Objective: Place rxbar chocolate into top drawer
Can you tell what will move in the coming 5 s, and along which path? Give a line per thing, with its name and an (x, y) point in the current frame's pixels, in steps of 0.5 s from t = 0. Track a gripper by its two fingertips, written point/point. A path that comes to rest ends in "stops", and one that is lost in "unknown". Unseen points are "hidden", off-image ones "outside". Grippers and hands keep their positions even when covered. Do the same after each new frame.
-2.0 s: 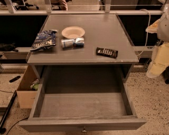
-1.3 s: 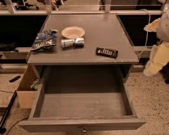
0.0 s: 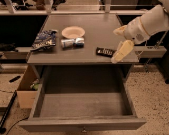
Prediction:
robot gripper: (113, 61)/(114, 32) (110, 60)/(111, 32) (108, 60)/(110, 34) (108, 60)/(110, 35) (107, 61)/(109, 37) (107, 61)/(108, 38) (106, 61)/(107, 43) (106, 59)/(106, 45) (104, 55)/(105, 48) stops

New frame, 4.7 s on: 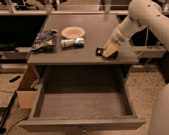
black rxbar chocolate bar: (107, 53) (107, 53) (111, 50) (117, 46) (119, 48) (119, 54) (116, 67) (114, 77) (112, 83) (110, 89) (108, 90)
robot gripper: (104, 55)/(104, 48) (104, 55)/(105, 48) (108, 52)/(108, 44) (114, 50)/(112, 39) (116, 52)/(114, 41) (115, 58)/(114, 45) (111, 71)/(113, 58) (109, 81)/(111, 68) (107, 86)/(109, 75) (105, 92)/(108, 81) (104, 93)/(106, 83)

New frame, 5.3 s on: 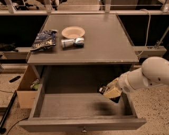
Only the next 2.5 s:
black rxbar chocolate bar: (109, 93) (107, 96) (104, 95) (105, 95) (105, 94) (105, 96)
robot gripper: (105, 95)/(107, 86) (102, 97)/(105, 89) (100, 97)/(103, 89) (100, 97)/(103, 89) (101, 95)/(104, 87) (101, 101)/(108, 82)

